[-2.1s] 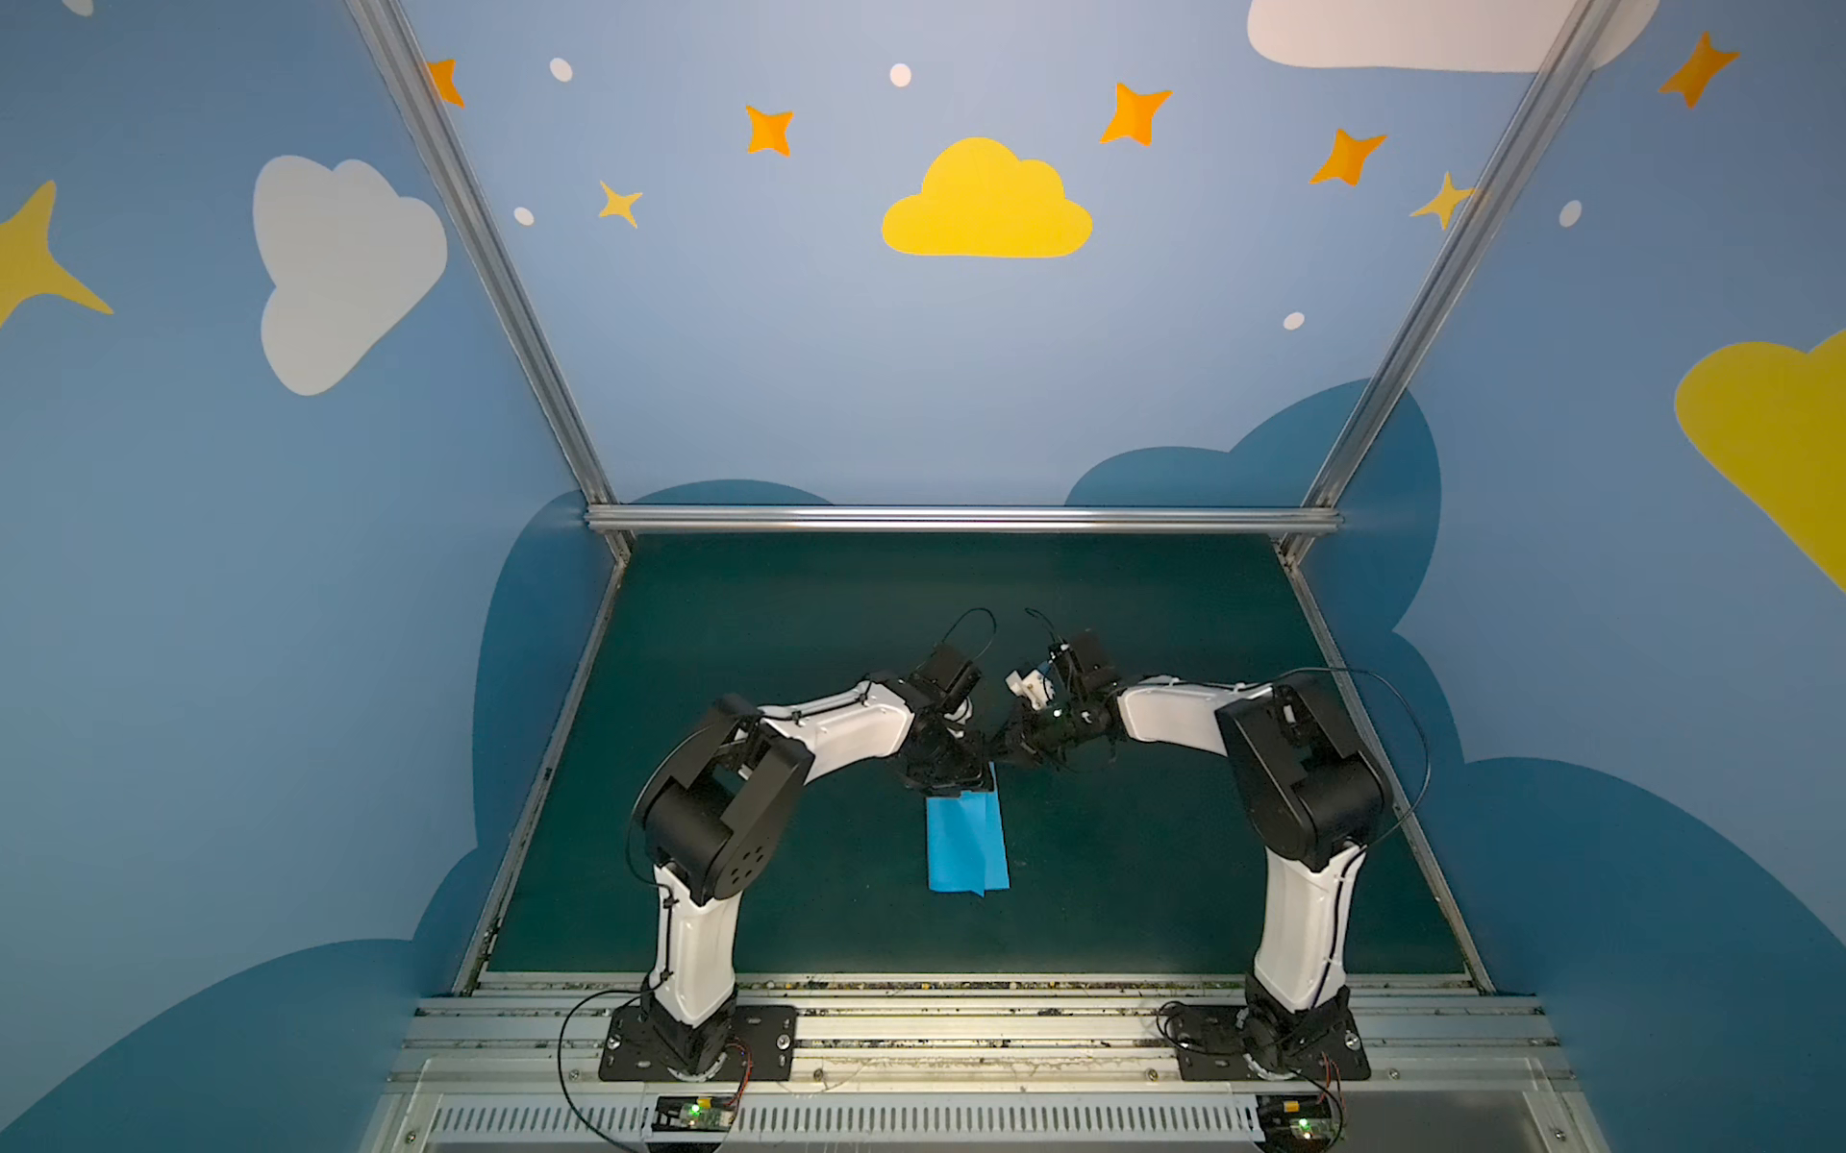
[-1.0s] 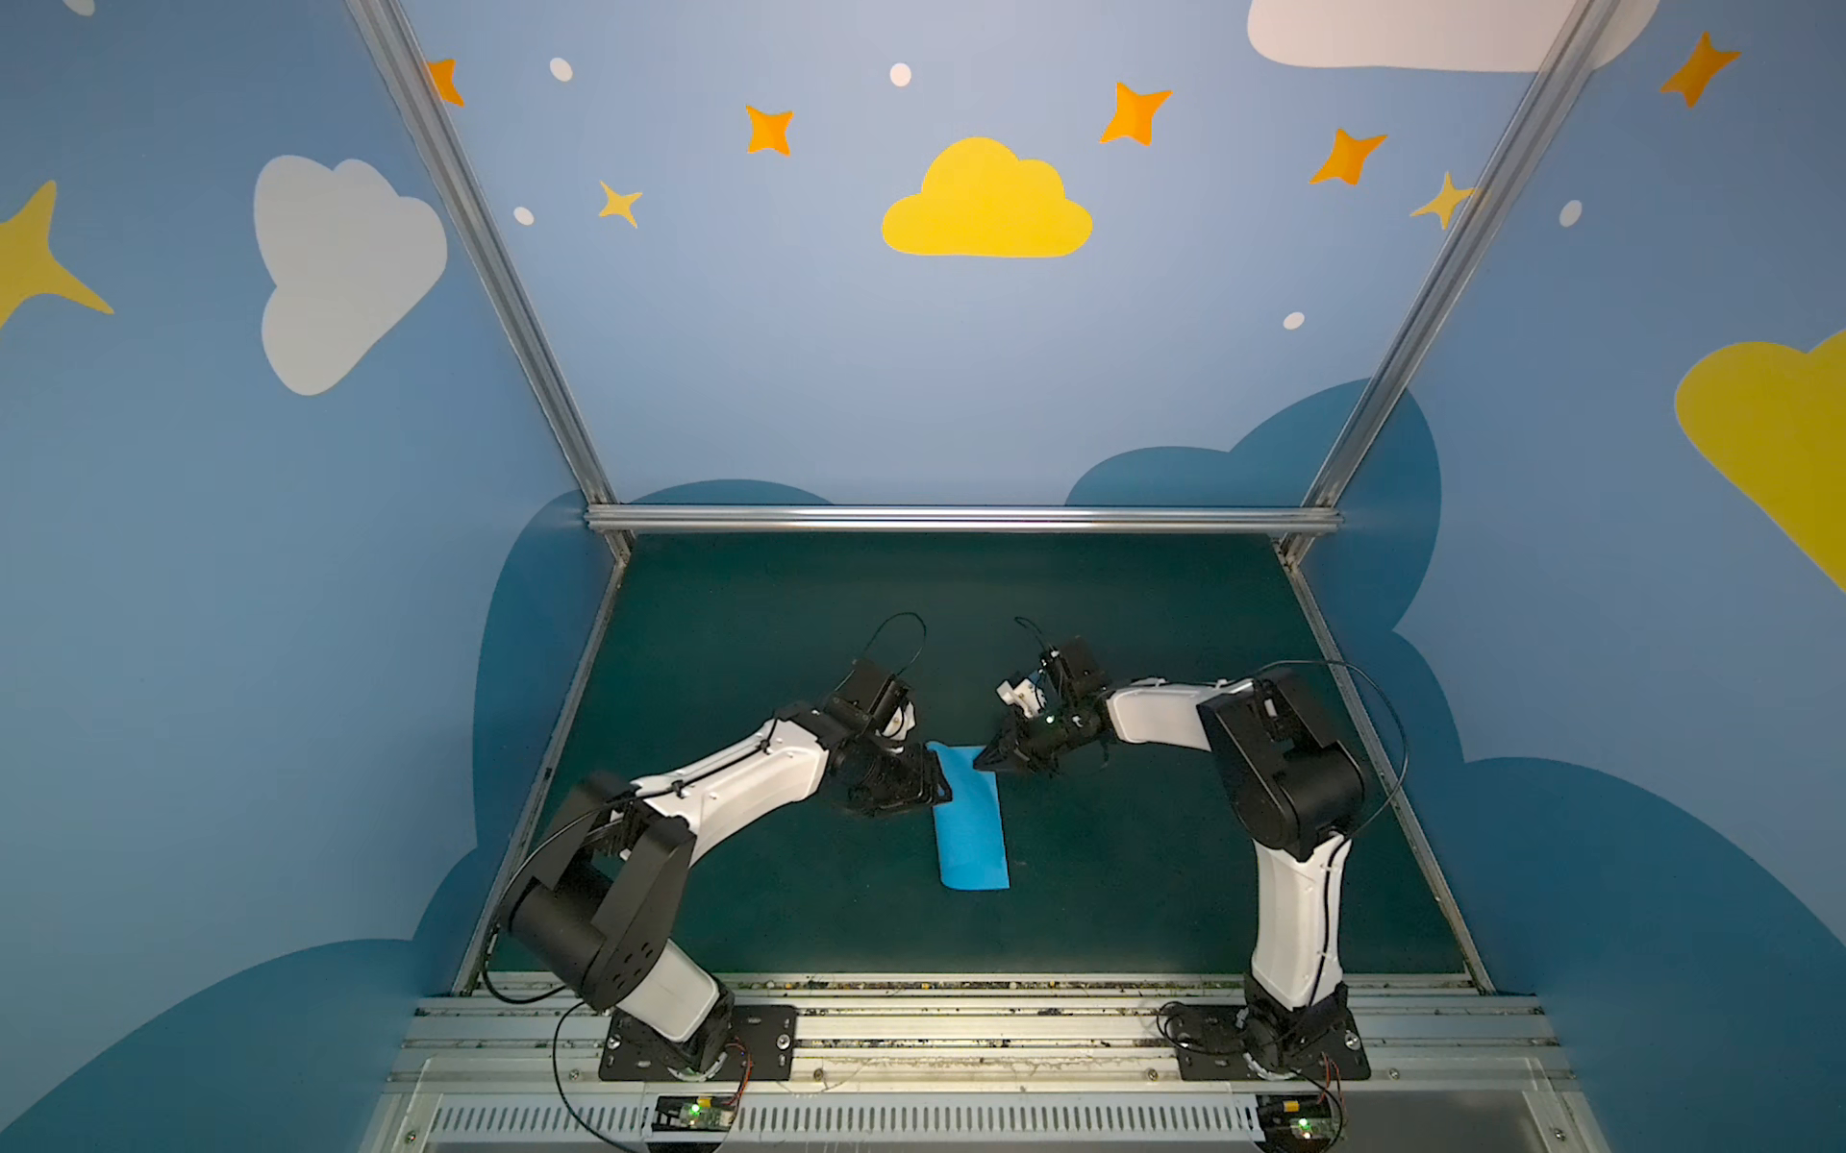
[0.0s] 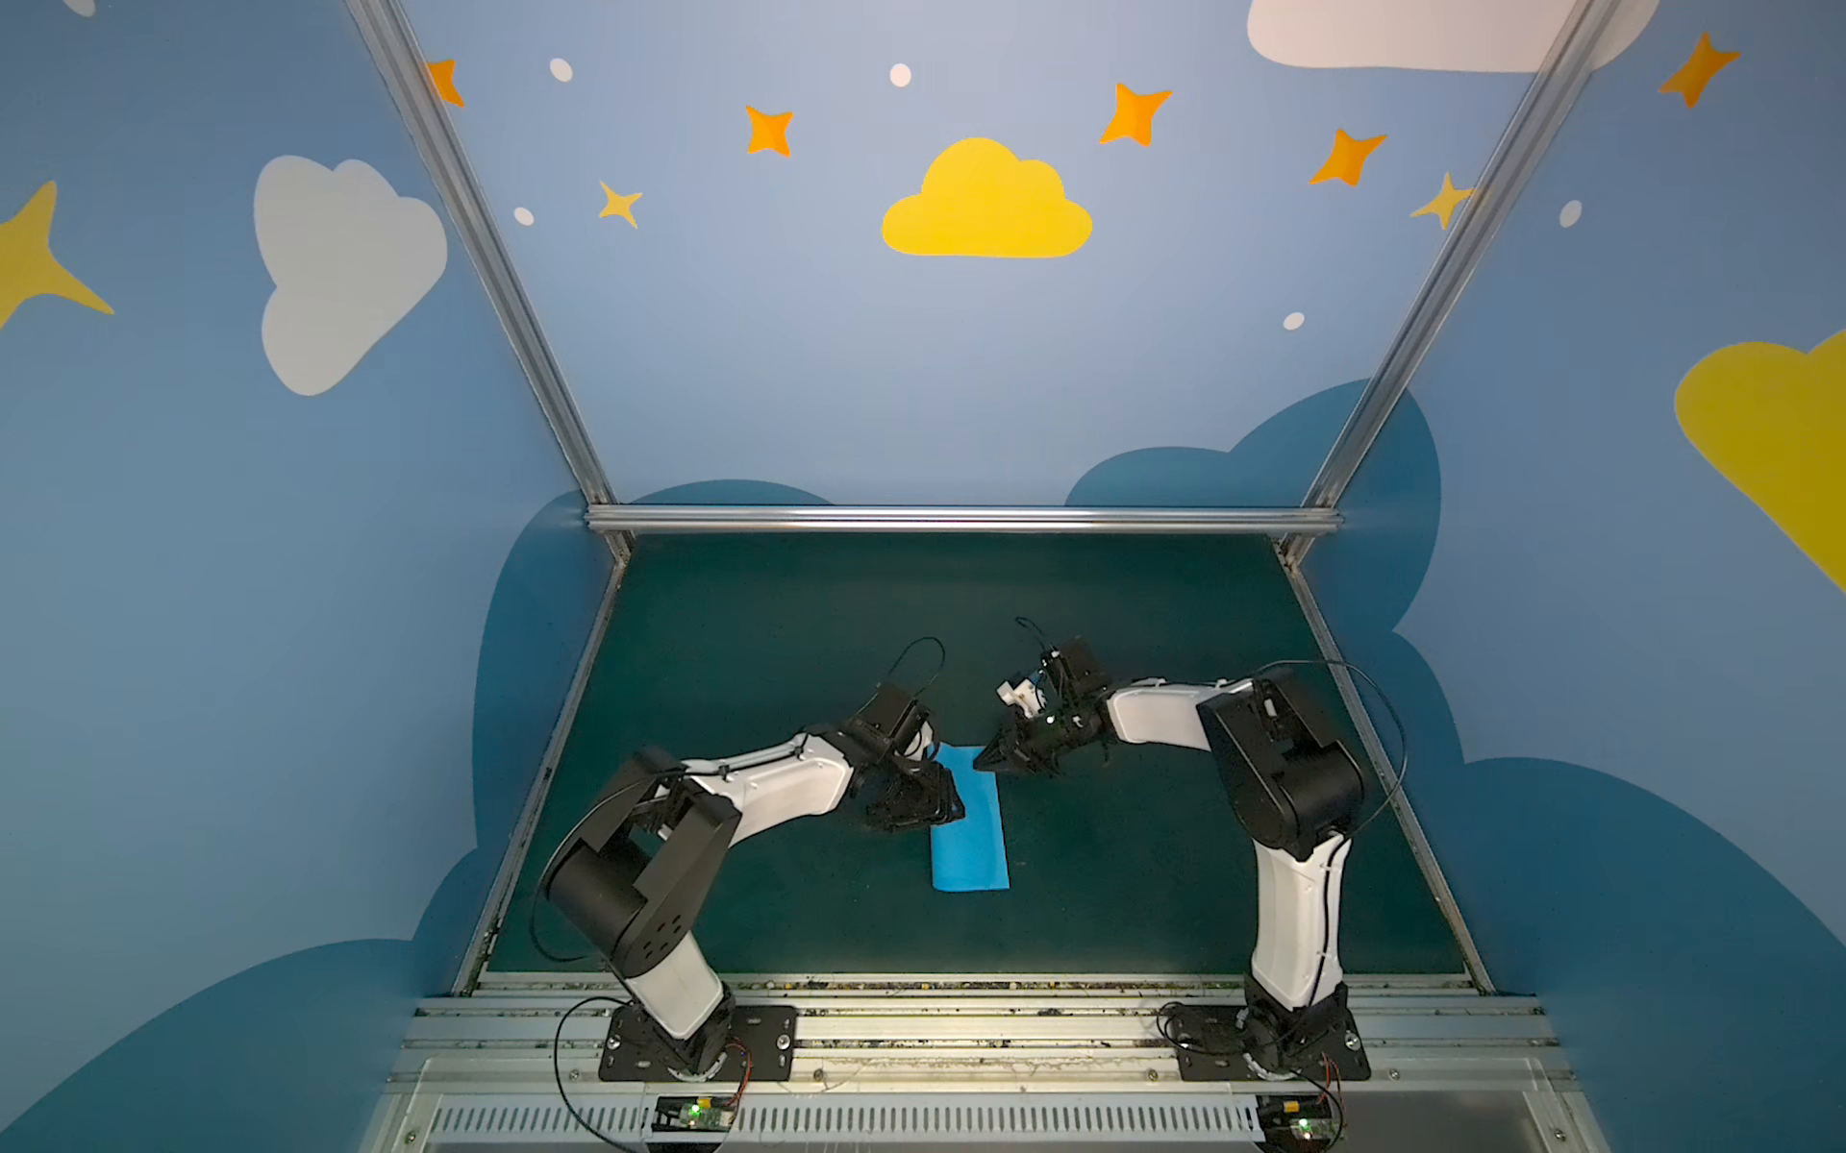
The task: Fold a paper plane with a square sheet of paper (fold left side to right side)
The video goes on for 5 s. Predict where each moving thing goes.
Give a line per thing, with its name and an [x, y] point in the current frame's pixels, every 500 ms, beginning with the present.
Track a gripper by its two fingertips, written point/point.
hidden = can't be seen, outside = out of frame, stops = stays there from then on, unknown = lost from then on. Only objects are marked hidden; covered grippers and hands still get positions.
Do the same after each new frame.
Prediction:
right gripper: [972, 761]/[975, 767] [987, 735]/[989, 744] [1007, 790]/[1010, 798] [995, 798]/[998, 804] [1012, 793]/[1015, 801] [1012, 793]/[1015, 801] [1002, 796]/[1005, 804] [991, 797]/[994, 804] stops

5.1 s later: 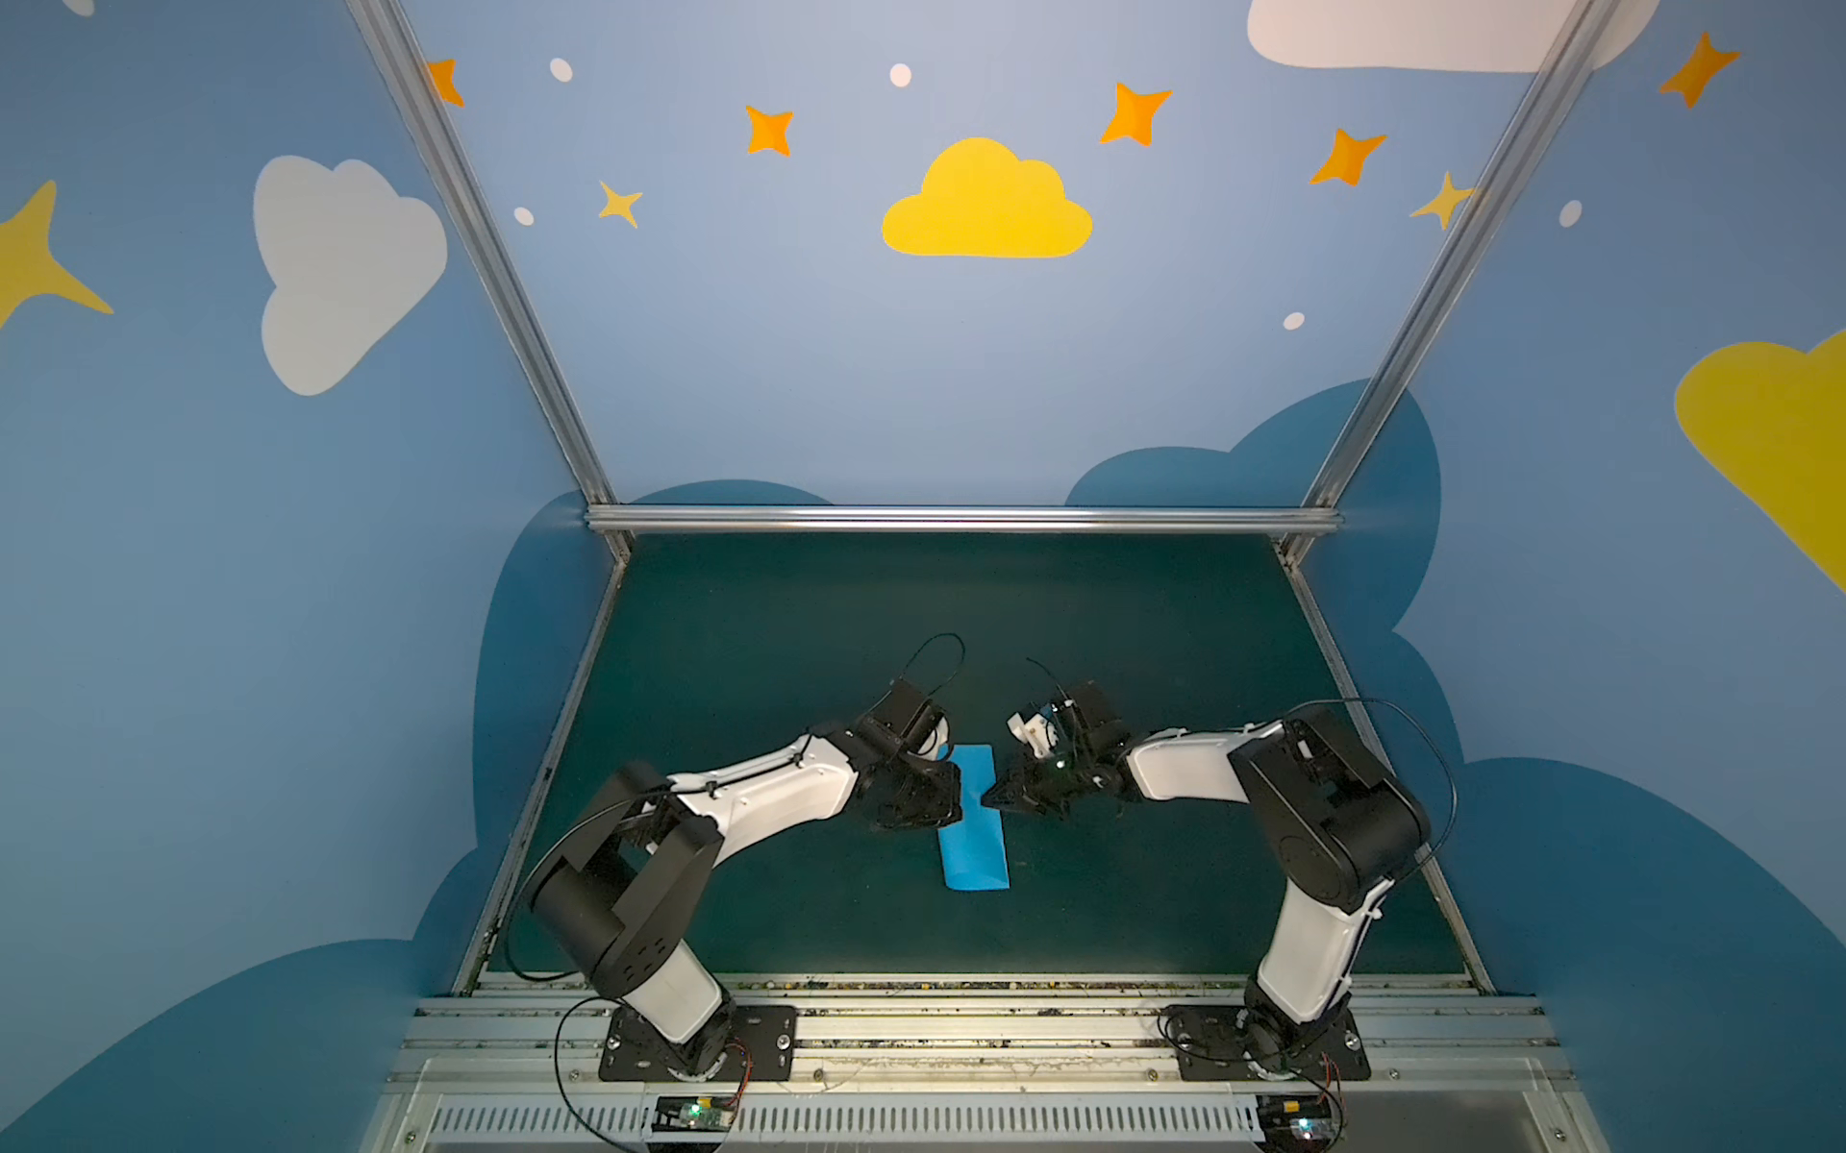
left gripper: [958, 822]/[963, 816] [946, 842]/[952, 833] [949, 804]/[955, 796] [919, 801]/[924, 792] [900, 793]/[906, 784] [910, 780]/[916, 771] [919, 782]/[925, 773] [943, 830]/[949, 822] [931, 872]/[936, 861] [897, 879]/[903, 871] [917, 784]/[922, 775]

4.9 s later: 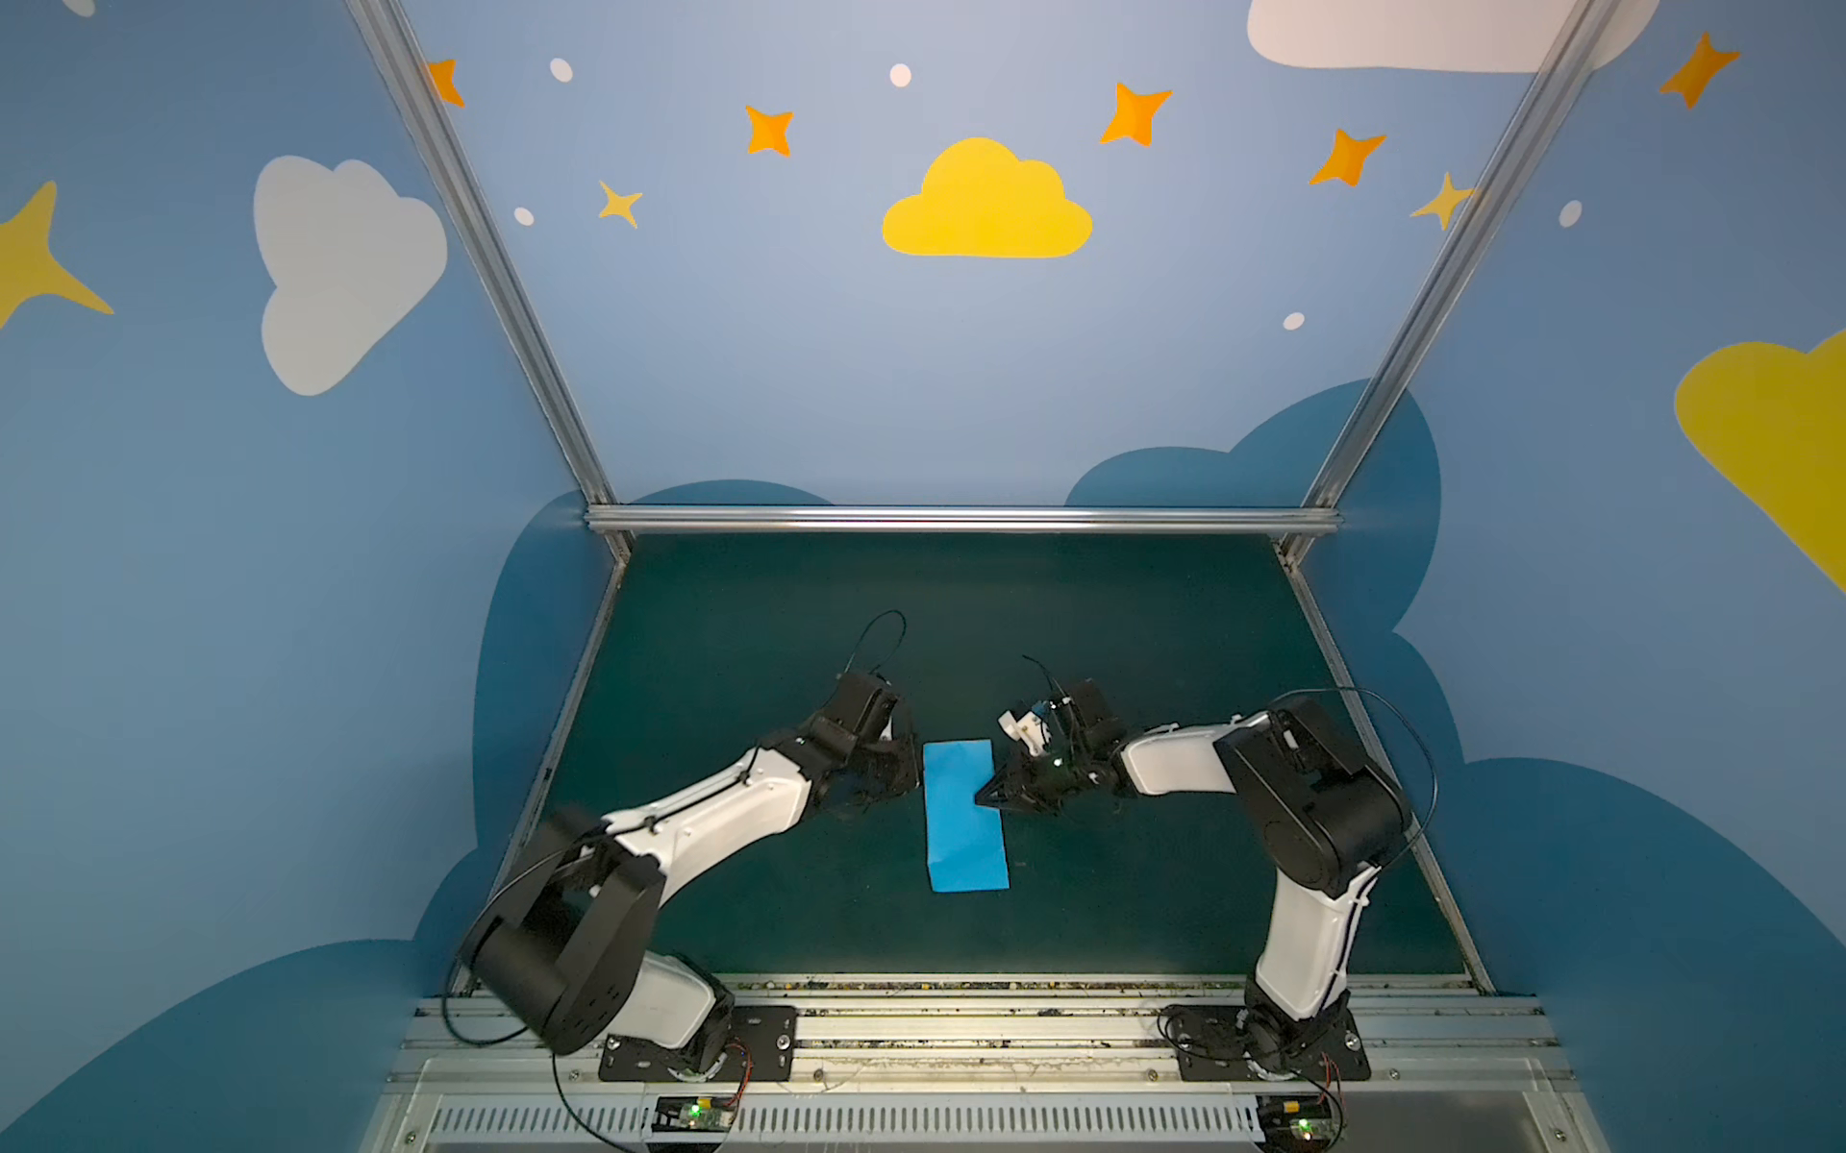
right gripper: [972, 796]/[975, 801] [972, 796]/[975, 801] [972, 796]/[975, 801] [969, 794]/[972, 800] [951, 792]/[954, 798] [926, 802]/[929, 811] [926, 815]/[929, 823] [931, 851]/[935, 859] [943, 902]/[949, 911] [935, 881]/[940, 890] [928, 860]/[931, 869]

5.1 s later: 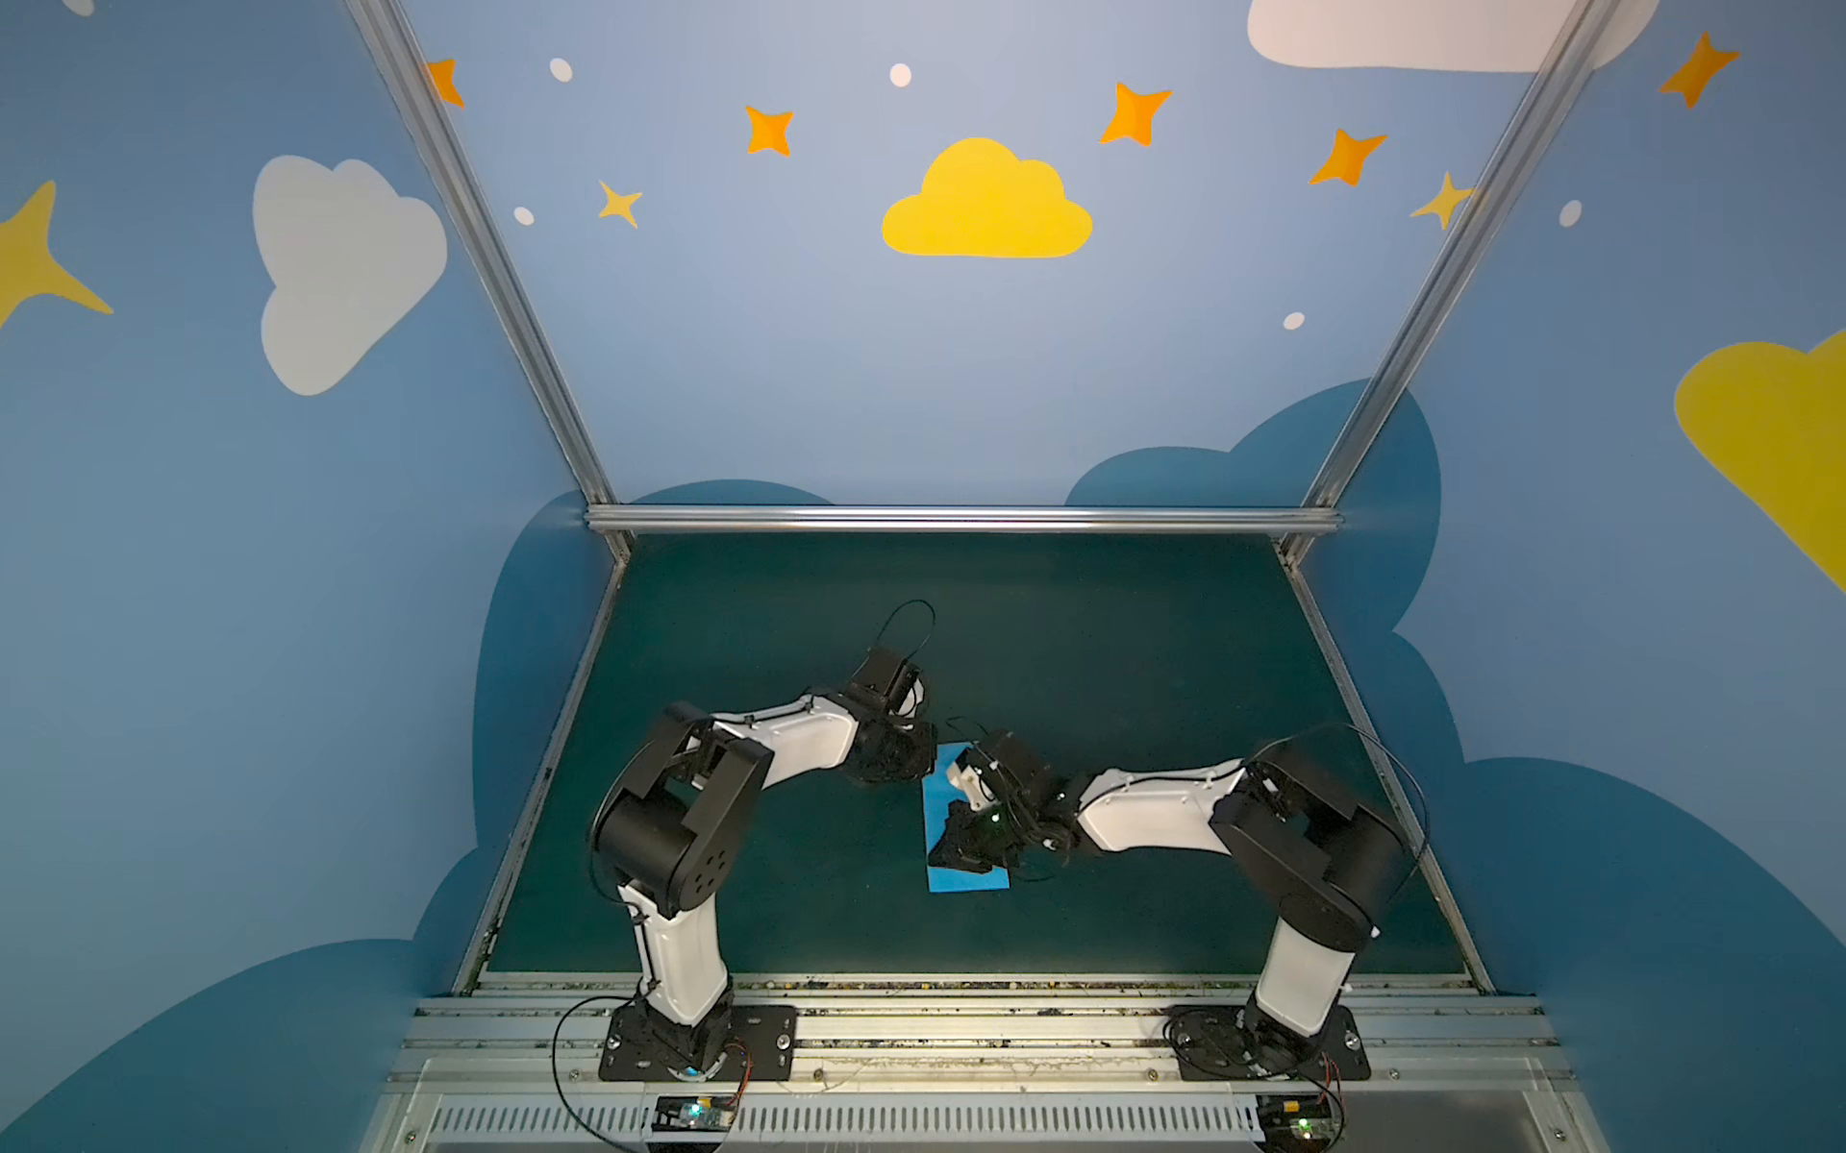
left gripper: [929, 773]/[934, 764] [921, 763]/[927, 754] [903, 738]/[909, 729] [929, 812]/[934, 803] [925, 810]/[930, 801] [918, 781]/[924, 773] [911, 752]/[917, 744] [903, 748]/[909, 740] [928, 768]/[934, 760] stops
right gripper: [926, 856]/[929, 865] [926, 856]/[929, 865] [926, 856]/[929, 865] [926, 856]/[929, 865] [926, 856]/[929, 865] [926, 856]/[929, 865] [926, 856]/[929, 865] [926, 856]/[929, 865] [927, 854]/[930, 863] [930, 838]/[935, 847] [923, 806]/[926, 815]

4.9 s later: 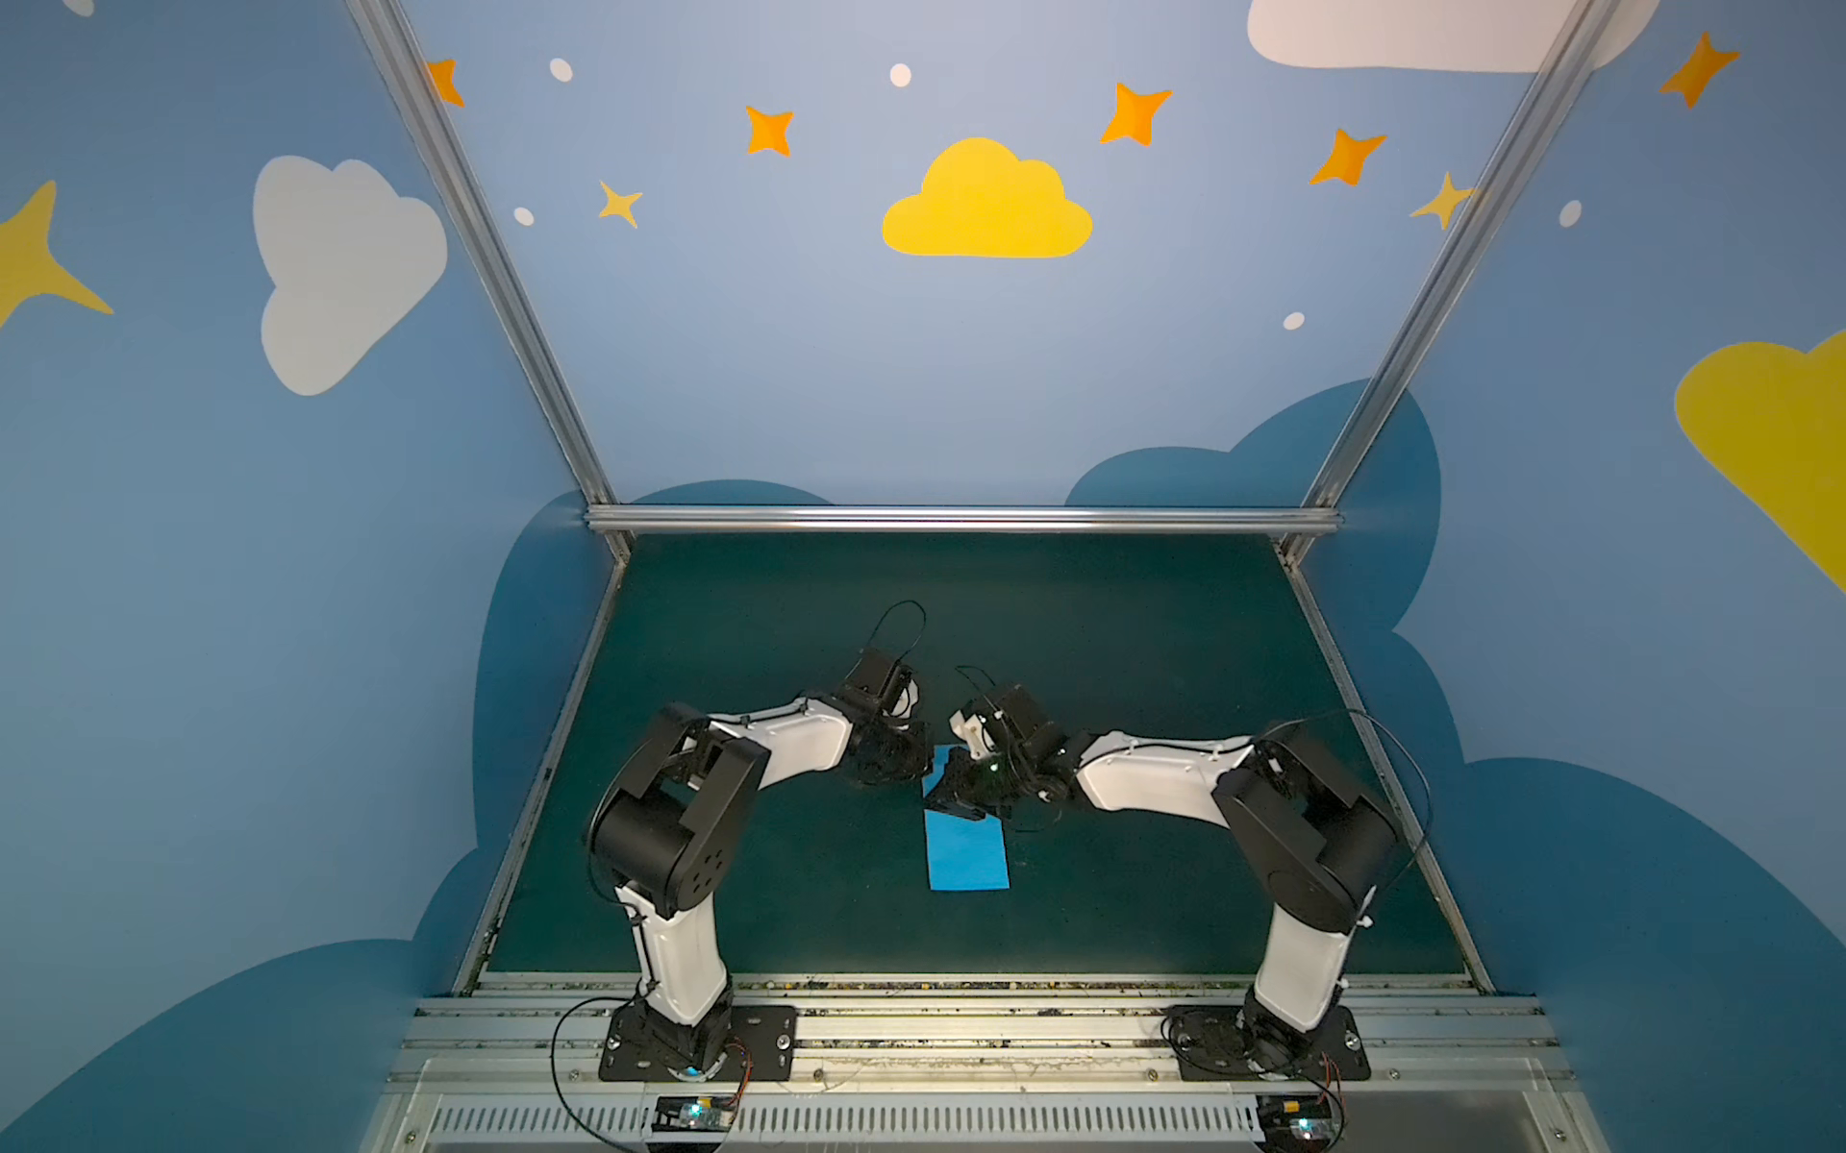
left gripper: [926, 775]/[932, 767] [926, 775]/[932, 767] [926, 775]/[932, 767] [926, 775]/[932, 767] [929, 775]/[934, 767] [929, 775]/[934, 767] [920, 752]/[925, 744] [903, 729]/[909, 721] [932, 787]/[937, 778] stops
right gripper: [923, 801]/[926, 810] [923, 824]/[926, 833] [923, 850]/[926, 859] [926, 899]/[929, 908] [958, 896]/[963, 905] [948, 860]/[951, 869] [941, 851]/[944, 860] [943, 853]/[946, 862] [949, 853]/[952, 862] [934, 842]/[937, 850] [931, 851]/[933, 860]

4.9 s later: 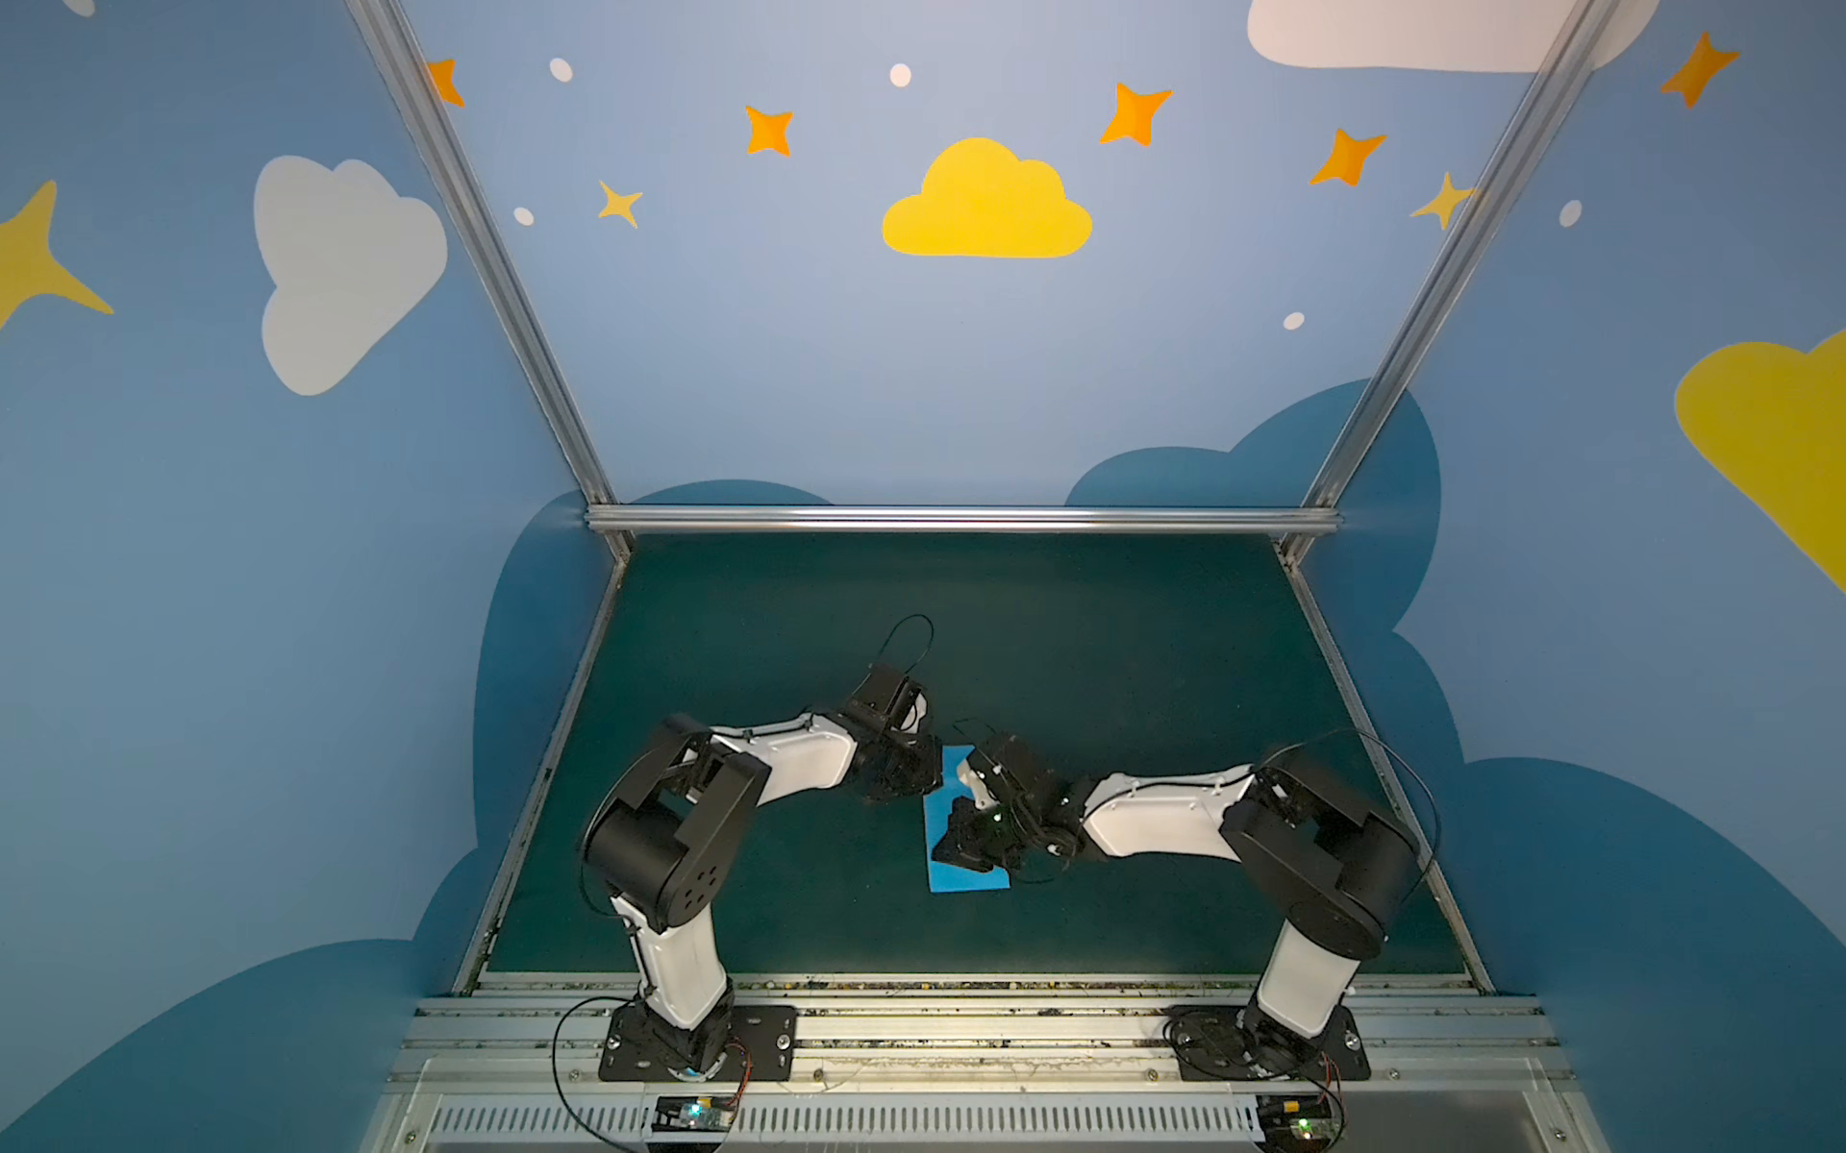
left gripper: [937, 787]/[943, 778] [914, 721]/[920, 712] [937, 761]/[943, 752] [935, 777]/[941, 769] stops
right gripper: [932, 850]/[934, 859] [926, 853]/[929, 862] [937, 853]/[940, 862] [985, 870]/[988, 878] [990, 871]/[995, 880] [972, 862]/[978, 871] [974, 852]/[978, 861] [968, 860]/[971, 868] [955, 846]/[958, 854] [954, 816]/[959, 825] [975, 847]/[981, 856]

